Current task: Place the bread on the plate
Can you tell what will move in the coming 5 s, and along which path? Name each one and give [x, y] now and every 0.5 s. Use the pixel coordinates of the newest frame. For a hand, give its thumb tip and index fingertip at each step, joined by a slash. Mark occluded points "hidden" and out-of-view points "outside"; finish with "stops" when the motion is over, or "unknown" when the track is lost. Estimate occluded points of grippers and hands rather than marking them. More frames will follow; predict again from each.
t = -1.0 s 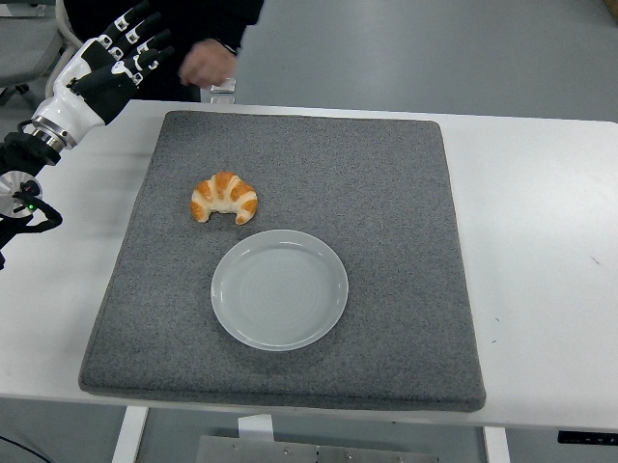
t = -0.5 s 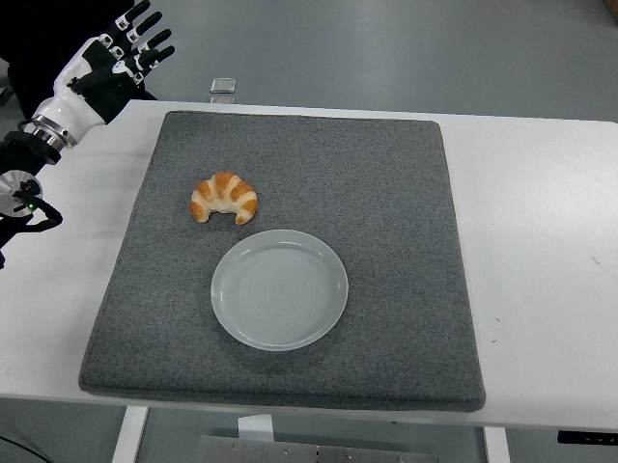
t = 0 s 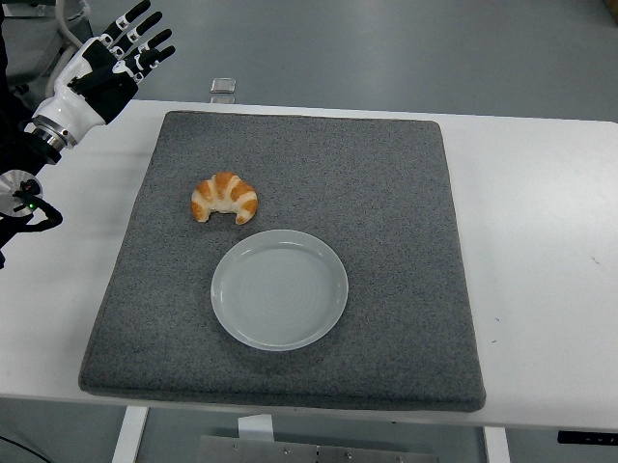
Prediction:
croissant: [224, 197] [224, 197] [224, 197] [224, 197] [224, 197] [224, 198] [225, 200] [224, 201] [219, 194] [194, 138] [216, 81]
black and white robot hand (left): [158, 53]/[175, 48] [157, 37]/[175, 32] outside [194, 45]/[220, 0] [195, 163]/[235, 93] [232, 212]/[263, 148] [239, 219]/[267, 158] [239, 220]/[264, 166] [237, 204]/[252, 179] [214, 146]/[225, 124] [235, 92]/[251, 68]

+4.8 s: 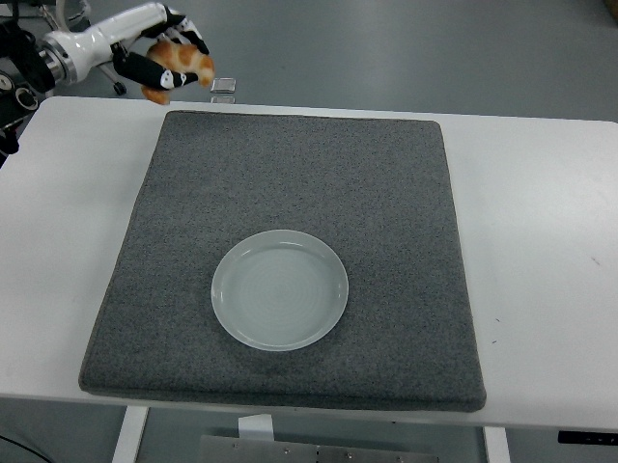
croissant: [178, 69] [259, 94] [316, 138] [286, 240] [294, 271] stops
black and white robot hand (left): [197, 77]/[209, 53] [279, 109]/[299, 84] [335, 159]/[362, 134] [302, 260]/[324, 243] [309, 288]/[329, 272] [307, 292]/[337, 259] [306, 291]/[344, 233] [299, 229]/[335, 145] [285, 71]/[299, 6] outside [191, 14]/[198, 19]

